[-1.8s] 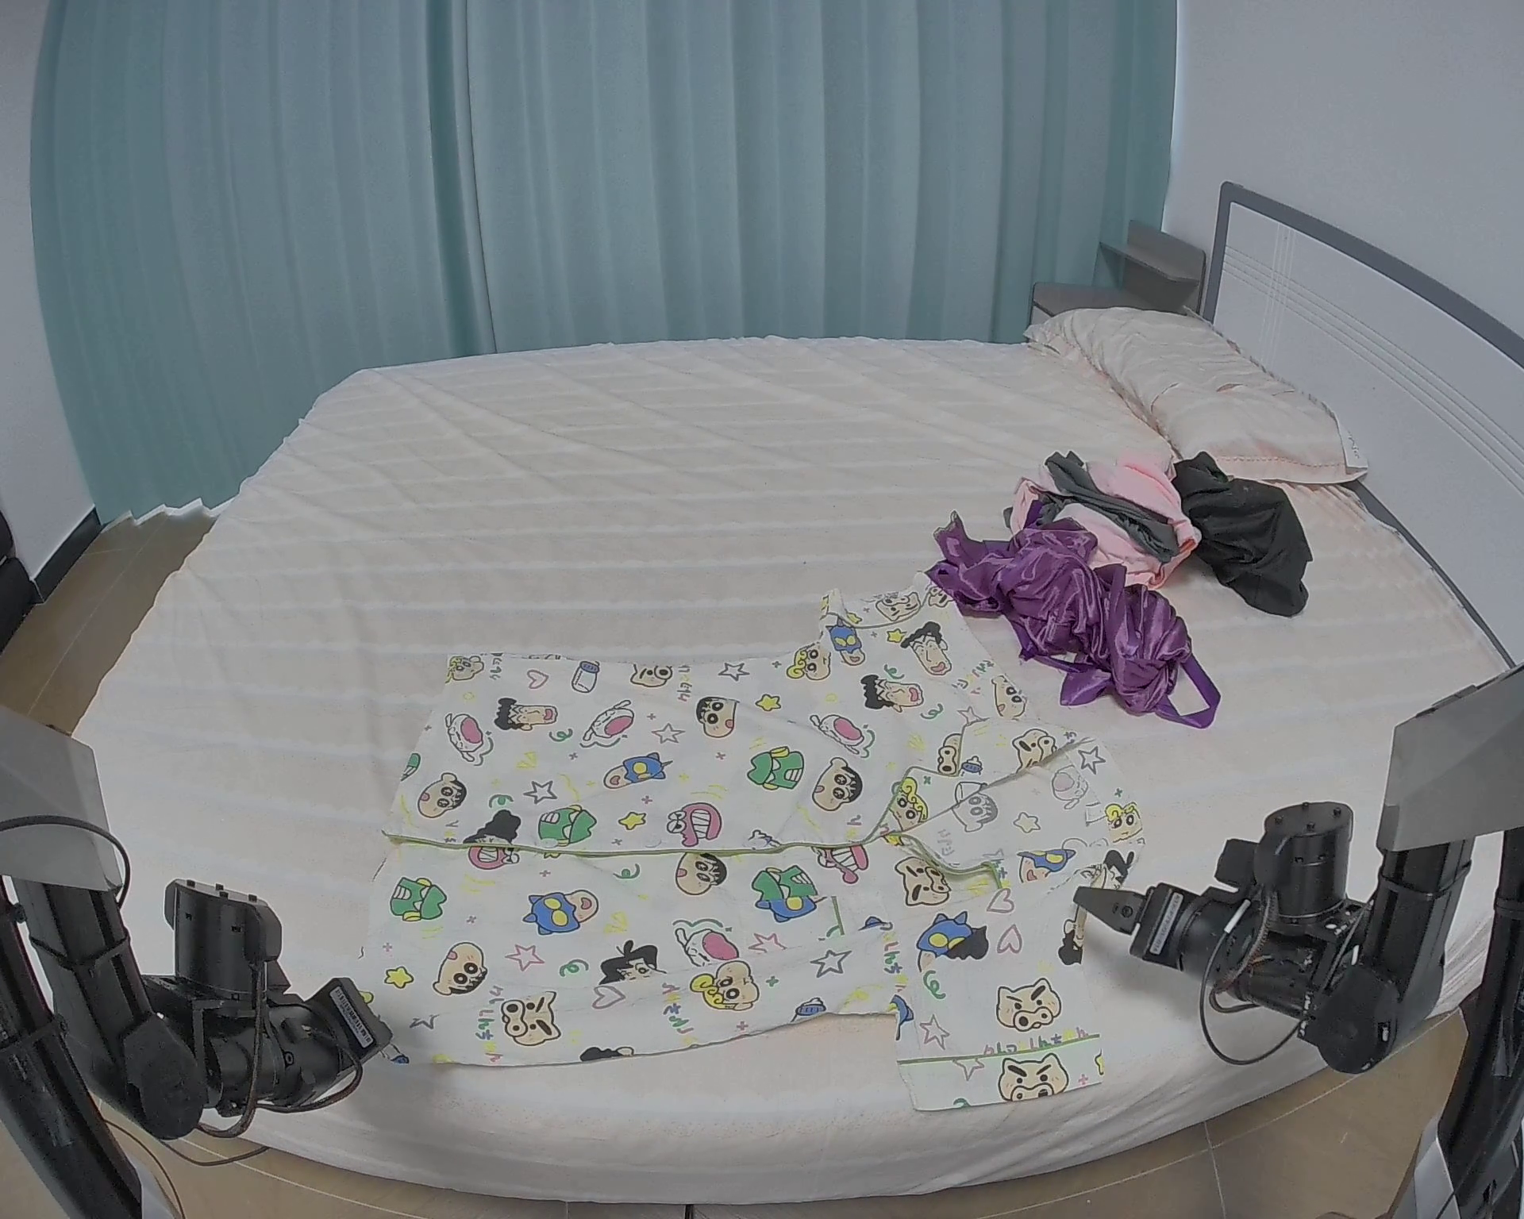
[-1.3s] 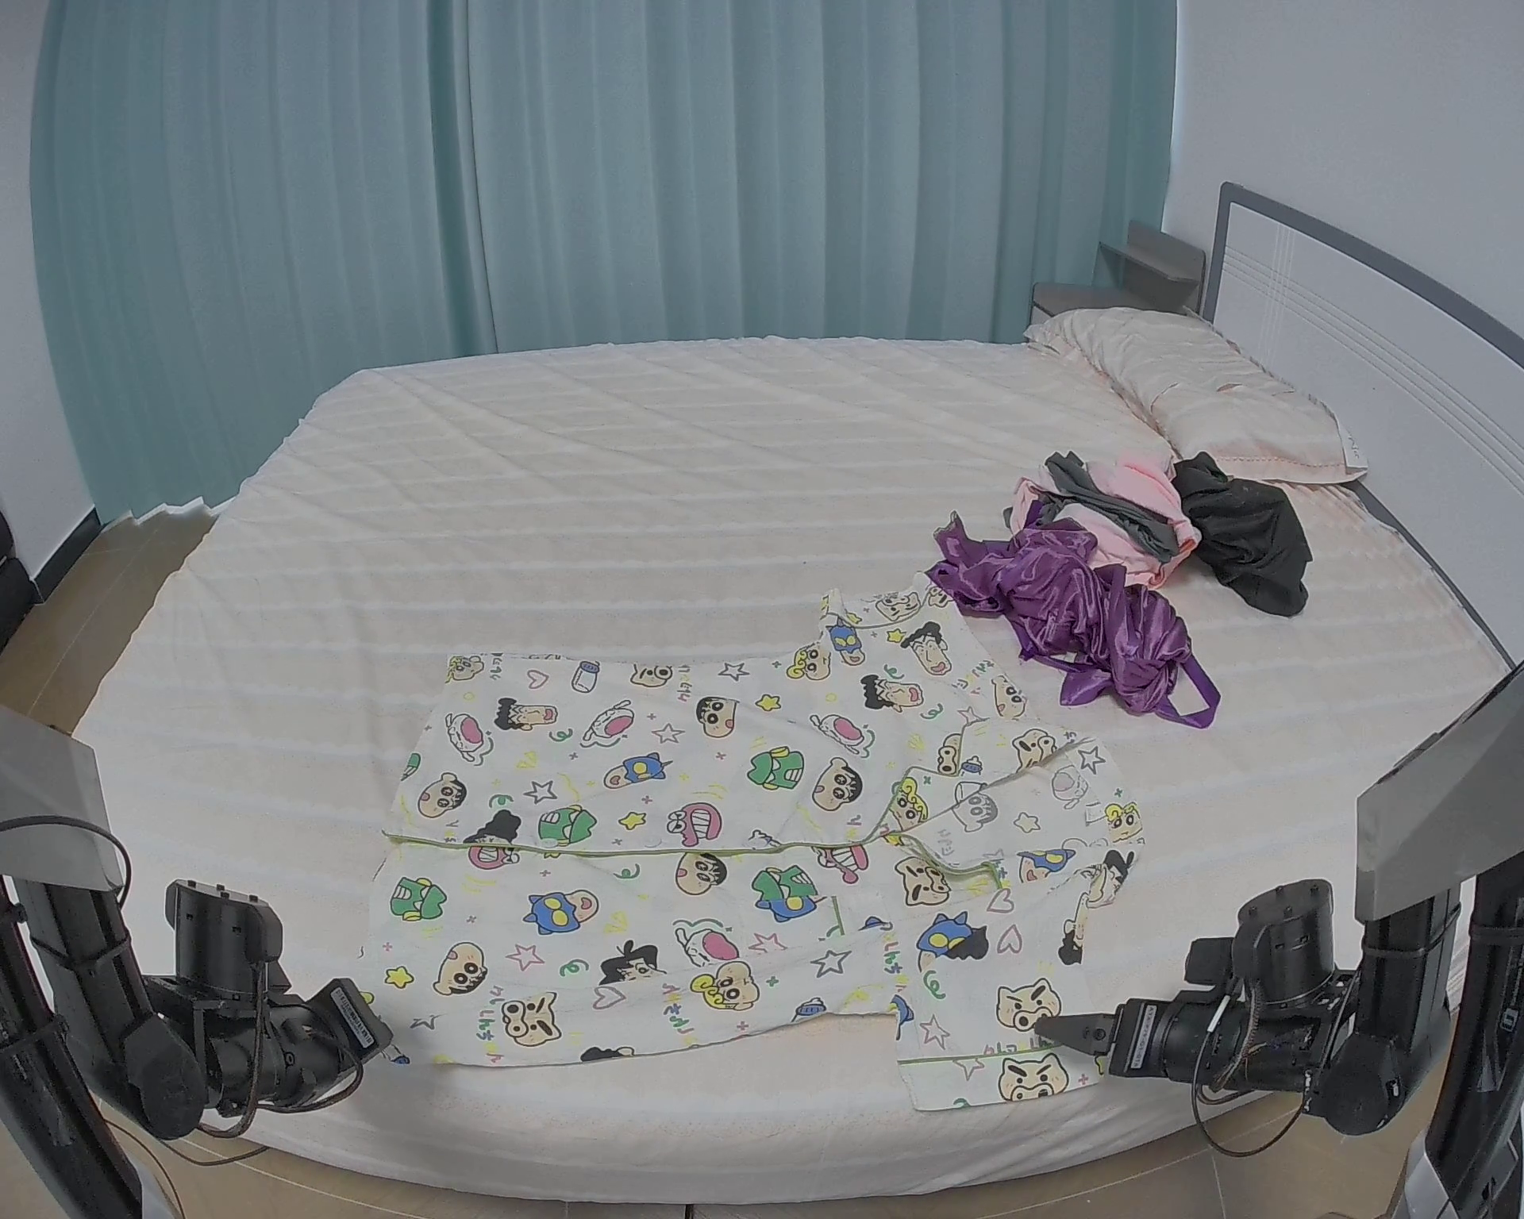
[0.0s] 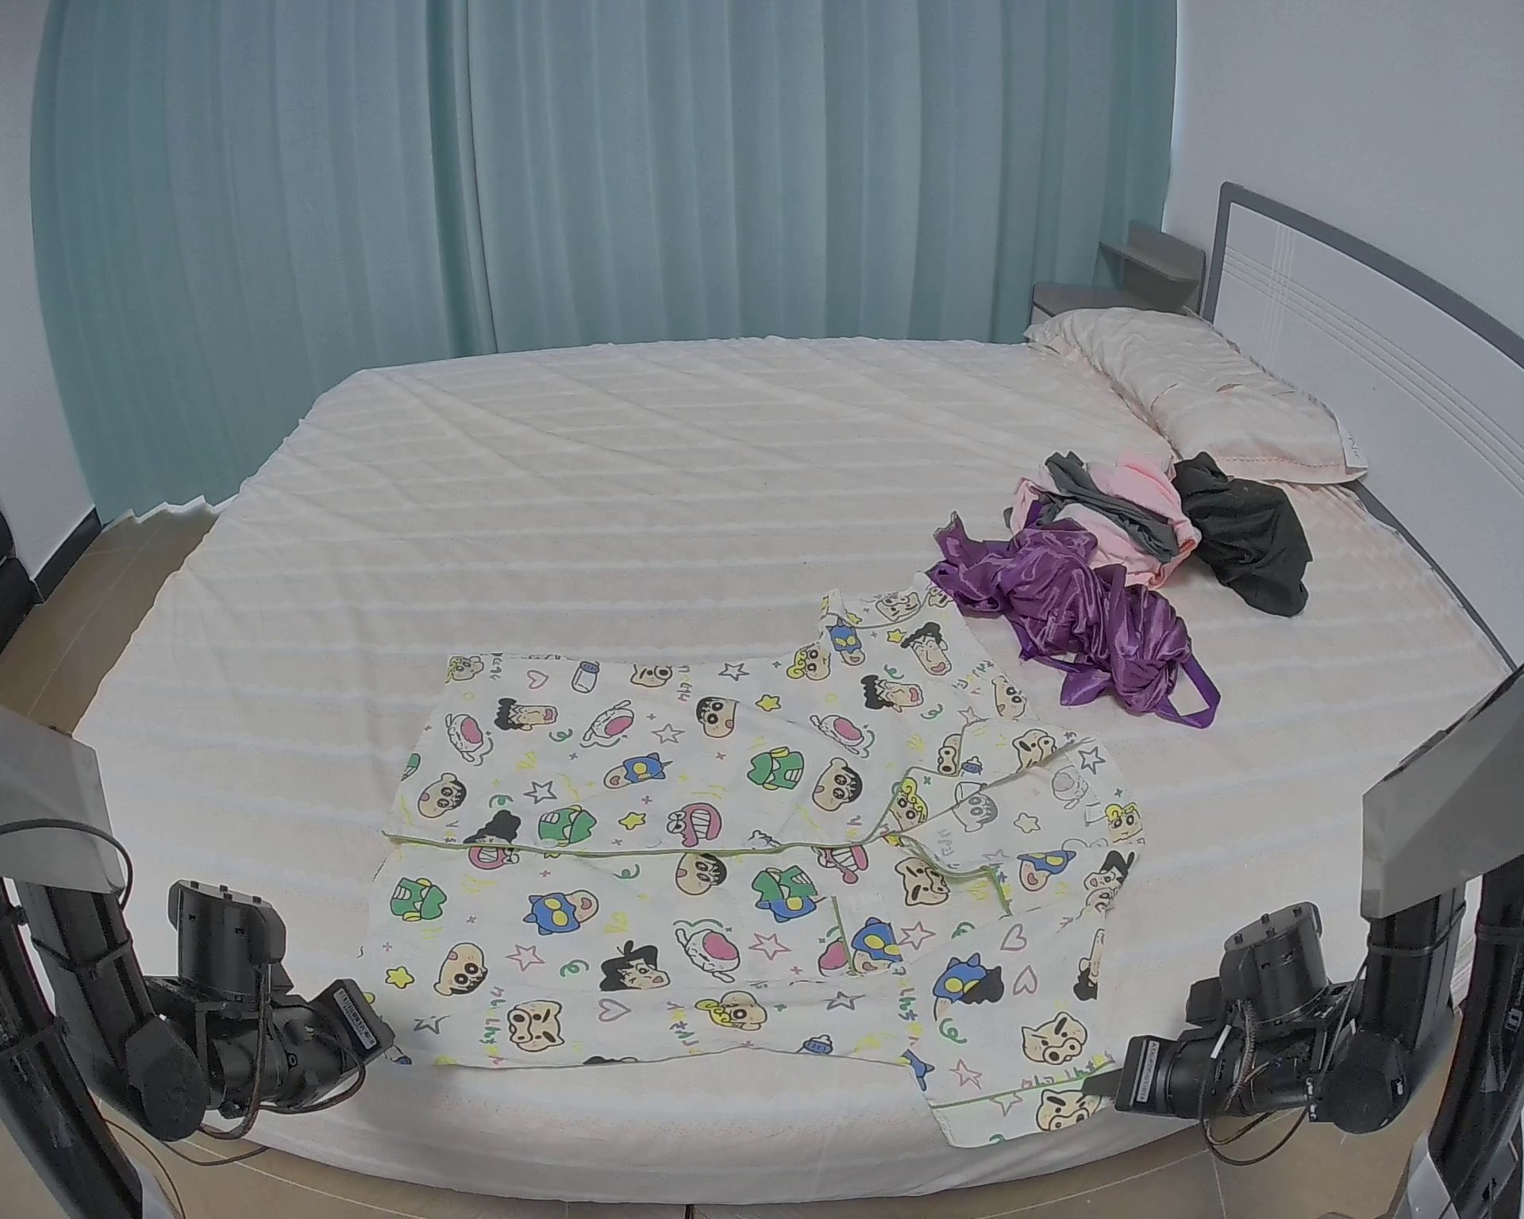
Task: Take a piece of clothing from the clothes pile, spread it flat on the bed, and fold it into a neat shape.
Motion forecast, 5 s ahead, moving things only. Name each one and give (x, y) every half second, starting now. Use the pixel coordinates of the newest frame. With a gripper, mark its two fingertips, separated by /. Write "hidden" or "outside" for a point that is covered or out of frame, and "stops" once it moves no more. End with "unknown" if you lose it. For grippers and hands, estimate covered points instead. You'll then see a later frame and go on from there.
white cartoon-print pajama shirt: (769, 864) (769, 879) (769, 895) (769, 929) (767, 938) (767, 907) (767, 867) (767, 849) stops
robot's left gripper: (382, 1036)/(387, 1032) (376, 1062)/(381, 1059) (377, 1098)/(383, 1096) (367, 1148)/(374, 1148) (364, 1158)/(370, 1158) (375, 1034)/(381, 1031) (409, 937)/(415, 933) (421, 880)/(425, 875) (428, 878)/(432, 872) (393, 922)/(448, 831) (365, 942)/(415, 845)
robot's right gripper: (1089, 1085)/(1094, 1086) (1128, 1091)/(1134, 1092) (1156, 1106)/(1162, 1106) (1175, 1140)/(1181, 1139) (1174, 1127)/(1180, 1126) (1162, 1041)/(1168, 1041) (1144, 922)/(1150, 923) (1107, 859)/(1113, 862) (1089, 824)/(1094, 827) (1052, 788)/(1127, 846) (1043, 789)/(1106, 873)

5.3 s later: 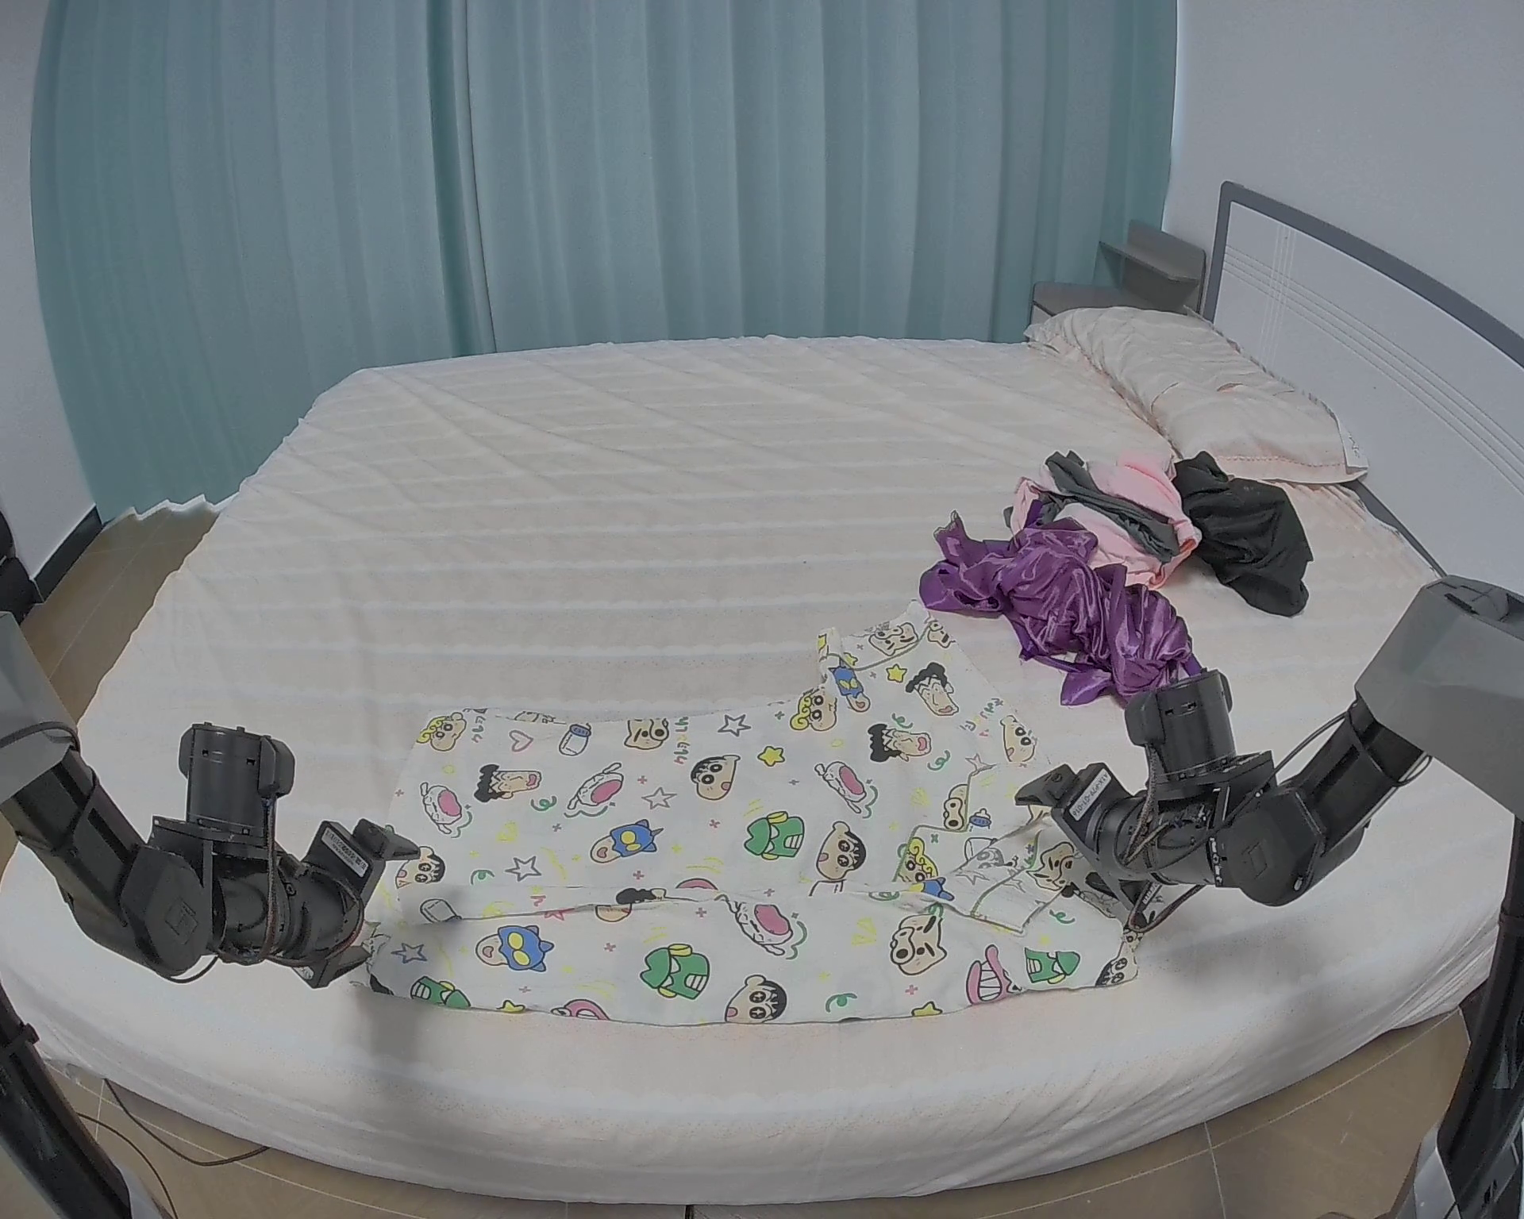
robot's left gripper: (365, 951)/(414, 855) (367, 955)/(417, 859) (367, 959)/(418, 863) (370, 966)/(421, 871) (370, 971)/(422, 876) (375, 974)/(428, 880) stops
robot's right gripper: (1024, 797)/(1090, 876) (1053, 841)/(1061, 850) (1072, 835)/(1076, 839) (1097, 882)/(1102, 885) (1074, 948)/(1114, 969) (983, 970)/(1087, 1016) (894, 944)/(1000, 994) (811, 910)/(921, 960) (797, 843)/(904, 884) (794, 823)/(902, 867) (933, 877)/(1033, 936)

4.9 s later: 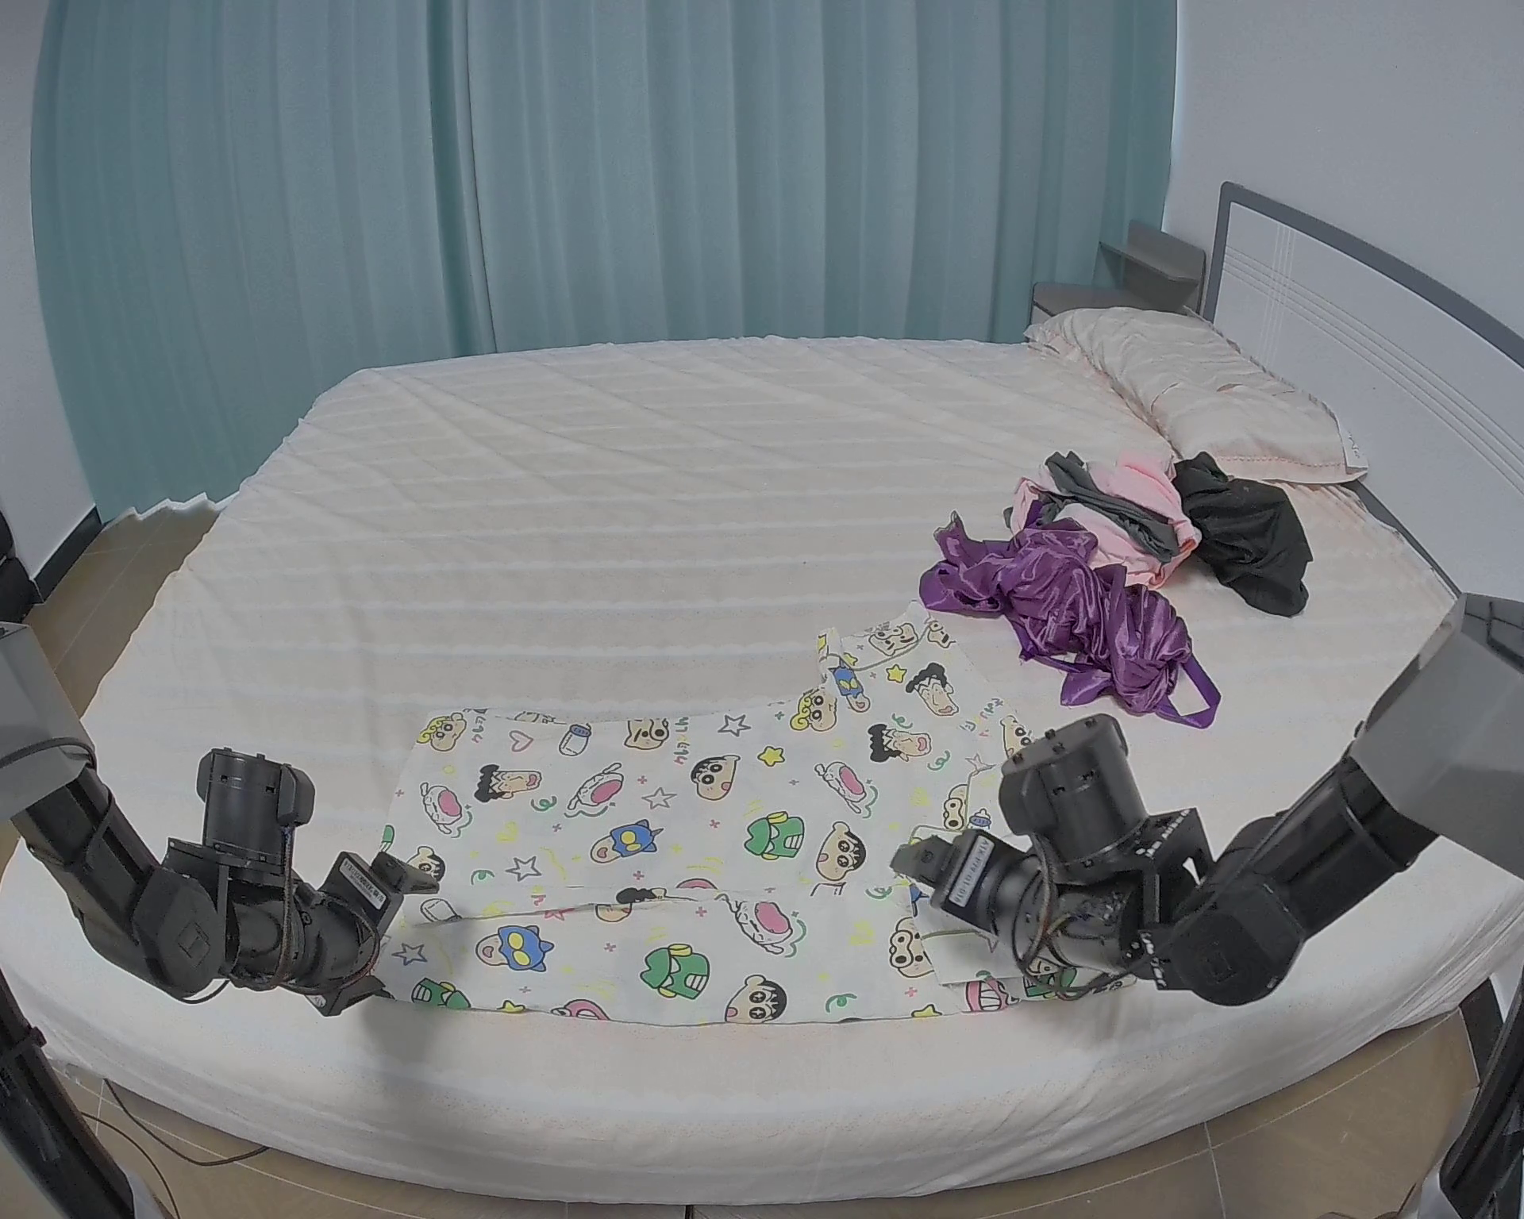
robot's right gripper: (899, 856)/(1002, 911) (1017, 916)/(1102, 984) (1056, 909)/(1124, 991) (1094, 945)/(1098, 949) (1107, 954)/(1111, 958) (1097, 959)/(1101, 964) (1039, 902)/(1110, 985) (1041, 889)/(1108, 973) (1082, 923)/(1086, 928) (1103, 908)/(1107, 913) (1087, 960)/(1096, 969)

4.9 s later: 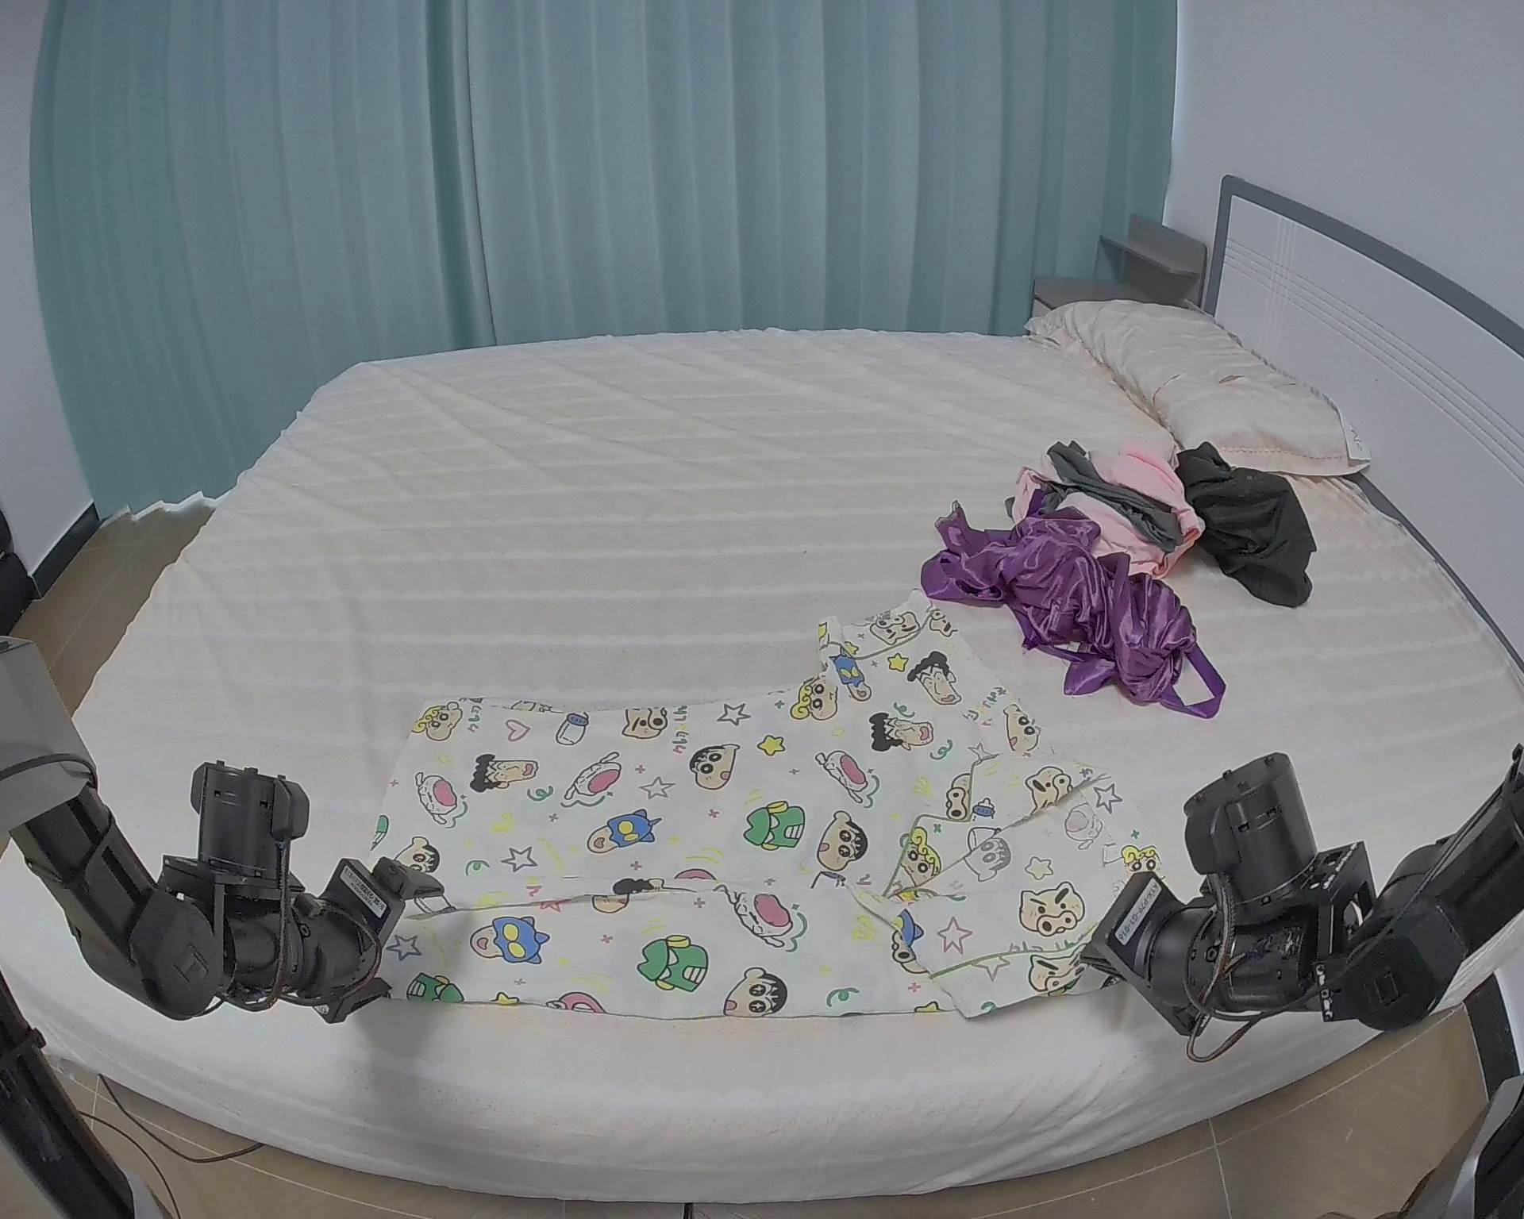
robot's left gripper: (386, 983)/(439, 891) (386, 983)/(439, 891) (386, 983)/(440, 891) (386, 983)/(440, 890) (385, 982)/(439, 889) (383, 977)/(437, 883) (386, 947)/(439, 850) (482, 939)/(554, 851) (526, 919)/(603, 837) (513, 949)/(599, 874) (482, 934)/(579, 864)
robot's right gripper: (1088, 949)/(1092, 953) (1037, 945)/(1125, 1011) (908, 968)/(1013, 1021) (881, 943)/(989, 992) (852, 930)/(964, 979) (855, 977)/(971, 1017) (865, 986)/(982, 1022) (927, 954)/(1031, 995) (1027, 920)/(1109, 973) (1033, 930)/(1116, 982) (1031, 938)/(1114, 989)

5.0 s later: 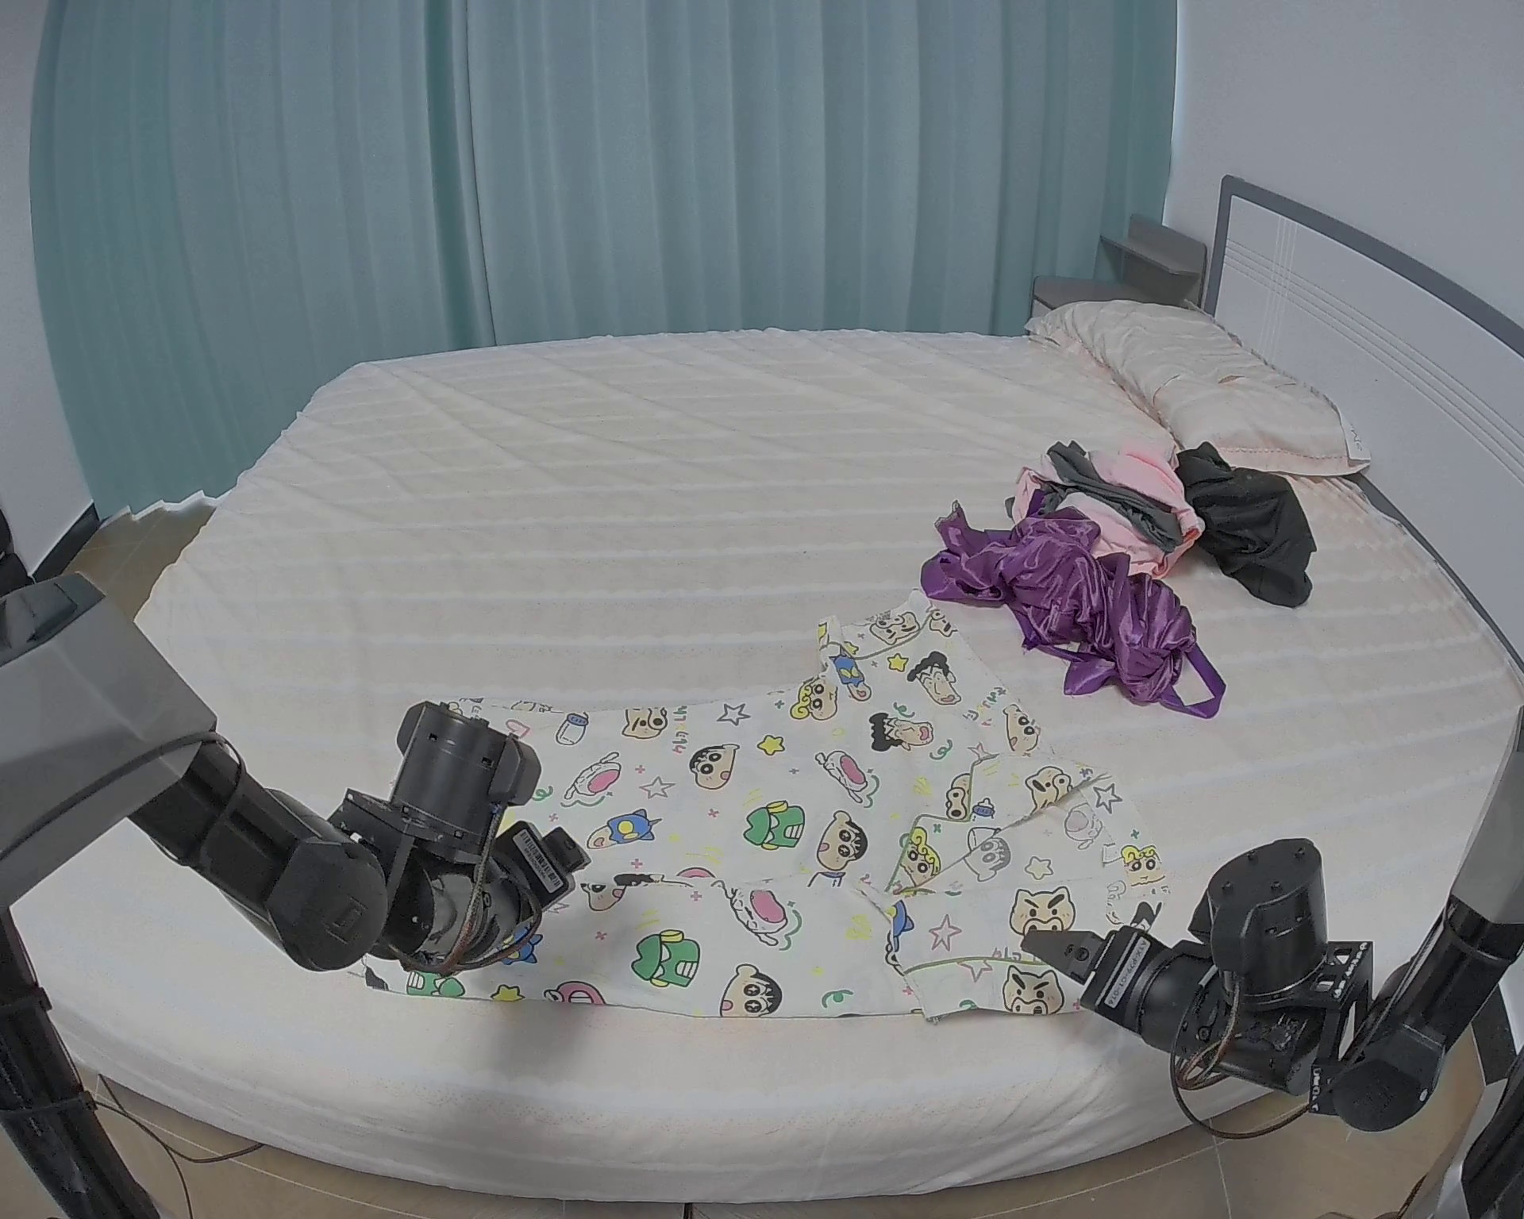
robot's left gripper: (482, 934)/(579, 864) (515, 903)/(613, 835) (508, 845)/(597, 776) (434, 826)/(526, 774) (357, 890)/(454, 880) (354, 928)/(425, 928) (357, 967)/(362, 968) (348, 999)/(356, 1000) (303, 928)/(400, 926) (363, 903)/(457, 895) (385, 907)/(474, 895)
robot's right gripper: (1031, 938)/(1114, 989) (1030, 944)/(1114, 993) (1031, 944)/(1115, 994) (1032, 953)/(1116, 1001) (1028, 956)/(1110, 1002) (1028, 967)/(1111, 1011) stops

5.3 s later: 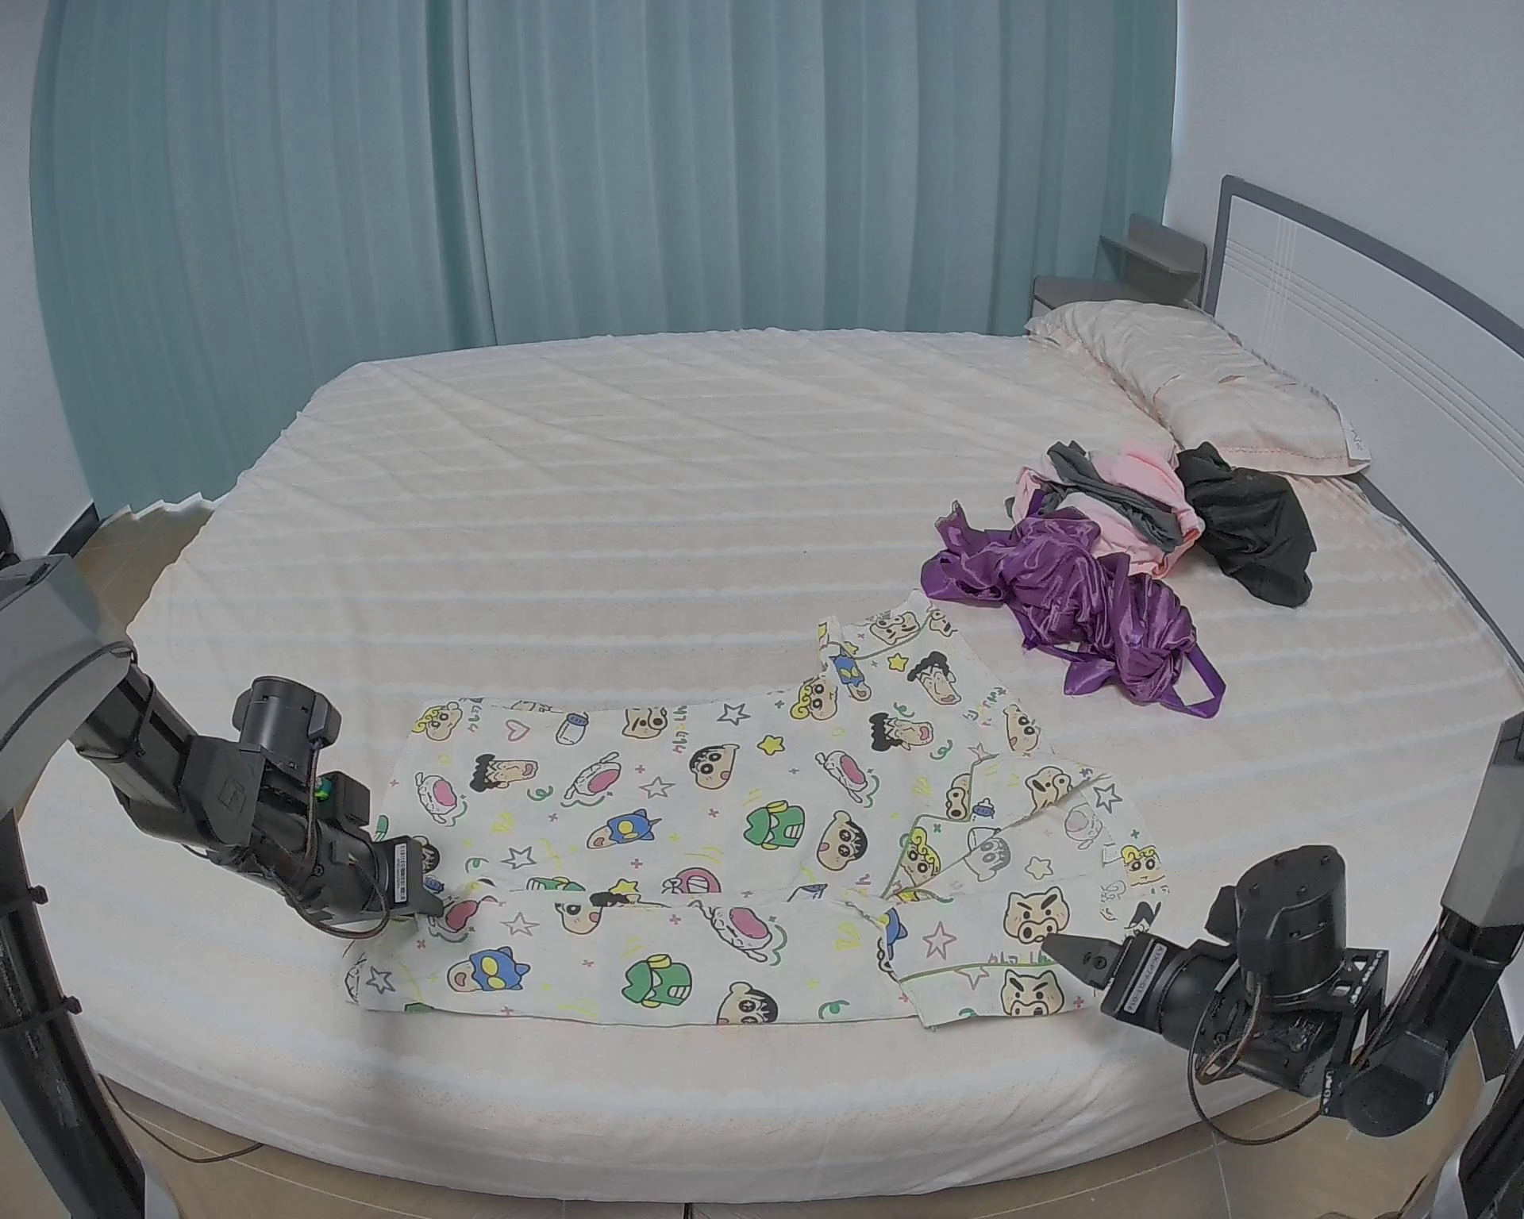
robot's left gripper: (431, 912)/(440, 910) (424, 904)/(429, 902) (426, 903)/(431, 902) (419, 904)/(424, 903) (396, 914)/(402, 913) (364, 961)/(370, 960) (388, 927)/(393, 926) (421, 900)/(426, 899) (424, 901)/(447, 892) (377, 920)/(461, 880) (345, 887)/(424, 828)
robot's right gripper: (1050, 941)/(1137, 978) (1058, 875)/(1139, 884) (1008, 880)/(1076, 878) (1042, 886)/(1063, 885) (1068, 879)/(1071, 878) (1082, 898)/(1086, 897) (1065, 860)/(1068, 860) (1052, 842)/(1055, 842) (1042, 843)/(1058, 845) (1053, 822)/(1111, 835) (1102, 812)/(1158, 841)

